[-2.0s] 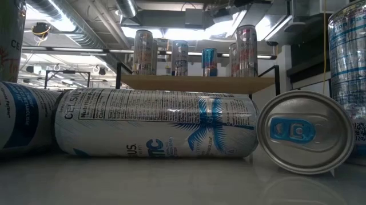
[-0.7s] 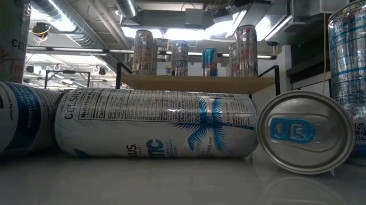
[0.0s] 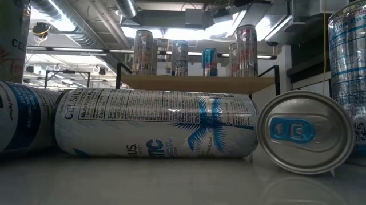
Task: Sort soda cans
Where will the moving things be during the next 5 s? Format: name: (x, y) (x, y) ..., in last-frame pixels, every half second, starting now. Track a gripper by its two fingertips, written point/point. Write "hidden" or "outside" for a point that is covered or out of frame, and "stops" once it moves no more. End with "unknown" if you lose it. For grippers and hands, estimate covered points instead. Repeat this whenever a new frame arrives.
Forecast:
white and orange Celsius can: (7, 68) (6, 68) (6, 68) (8, 69) (12, 71) (42, 75) (82, 81) (108, 85) (124, 88) (140, 91) (138, 90)
white and blue Celsius can: (156, 123) (156, 123) (156, 123) (156, 123) (157, 123) (170, 123) (176, 124) stops
white and blue Celsius can: (15, 119) (15, 119) (15, 119) (16, 119) (17, 119) (24, 119) stops
blue and silver Red Bull can: (305, 132) (305, 132) (305, 132) (305, 132) (306, 132) (321, 133) (328, 133) stops
robot's left gripper: outside outside outside outside outside/(10, 16) (41, 40)/(52, 32) (85, 53)/(93, 50) (119, 63)/(125, 61) (153, 68)/(152, 61) (152, 70)/(140, 64) (146, 69)/(127, 63)

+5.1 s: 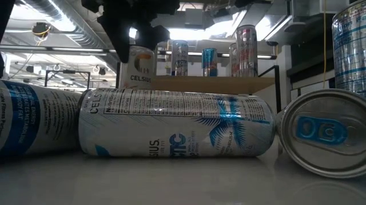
white and orange Celsius can: (137, 90) (138, 90) (139, 91) (140, 91) (140, 91) (140, 91) (140, 91) (140, 91) (142, 87) (149, 67) (157, 35)
robot's left gripper: (146, 69)/(127, 63) (147, 70)/(127, 63) (147, 71)/(132, 65) (148, 71)/(131, 64) (139, 72)/(141, 63) (135, 72)/(145, 63) (134, 71)/(145, 61) (132, 71)/(151, 64) (134, 70)/(147, 64) (149, 49)/(156, 38) (154, 21)/(158, 7)

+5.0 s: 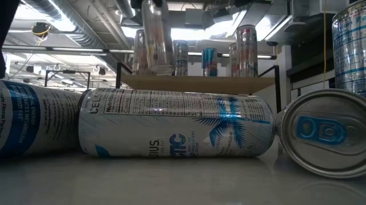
white and orange Celsius can: (157, 35) (153, 38) (151, 38) (147, 32) (144, 37) (140, 46) (140, 45) (141, 45) (141, 45) (141, 45) (136, 46)
robot's left gripper: (154, 21)/(158, 7) (150, 27)/(155, 17) (145, 22)/(150, 11) (142, 21)/(147, 11) (140, 27)/(145, 17) (137, 34)/(142, 25) (137, 33)/(142, 25) (139, 33)/(141, 24) stops

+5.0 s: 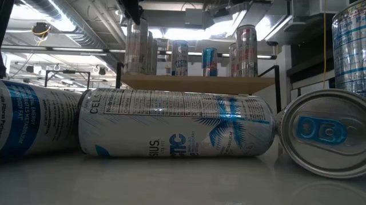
robot's left gripper: (141, 33)/(139, 25) (140, 34)/(139, 27) (140, 33)/(139, 27) (140, 33)/(138, 28) (140, 33)/(139, 27) (140, 33)/(139, 27) (140, 33)/(139, 27) (140, 34)/(138, 26) (140, 34)/(139, 26) (136, 27)/(136, 19) (126, 13)/(129, 1)

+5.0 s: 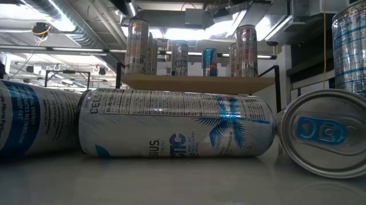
robot's left gripper: (127, 15)/(130, 3) outside outside outside outside outside outside (192, 18)/outside (196, 41)/(202, 13) (203, 34)/(210, 1) (204, 34)/outside
robot's right gripper: outside/(233, 3) outside/(235, 3) outside outside outside outside/(311, 6) outside outside/(320, 11) outside/(323, 30) outside/(329, 42) outside/(330, 43)

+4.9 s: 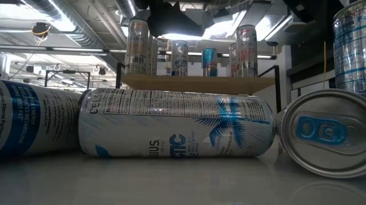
white and blue Celsius can: (176, 124) (176, 124) (176, 124) (175, 123) (168, 123) (162, 122) (159, 122) (159, 122) (161, 122) (156, 122) (153, 122)
white and blue Celsius can: (24, 119) (24, 119) (24, 119) (26, 119) (34, 119) (26, 118) (13, 118) (4, 118) (0, 117) hidden hidden
blue and silver Red Bull can: (328, 133) (330, 133) (331, 133) (324, 133) (284, 131) (216, 129) (169, 126) (130, 125) (93, 123) (63, 121) (40, 121)
blue and silver Red Bull can: (363, 83) (364, 83) (364, 83) (357, 83) (326, 87) (292, 86) (278, 89) (279, 88) (278, 88) (270, 84) (268, 88)
robot's left gripper: (204, 34)/outside (204, 34)/(211, 0) (204, 34)/(211, 0) (207, 29)/outside (207, 25)/outside (206, 28)/outside (175, 79)/(191, 76) (165, 111)/(180, 119) (166, 113)/(180, 121) (164, 117)/(178, 125) (165, 116)/(178, 123)
robot's right gripper: outside/(330, 43) outside/(339, 40) outside/(339, 39) outside/(322, 45) (317, 40)/(292, 56) (281, 45)/(276, 57) (271, 50)/(269, 60) (270, 49)/(269, 60) (270, 49)/(268, 60) (260, 47)/(266, 59) (256, 52)/(265, 64)

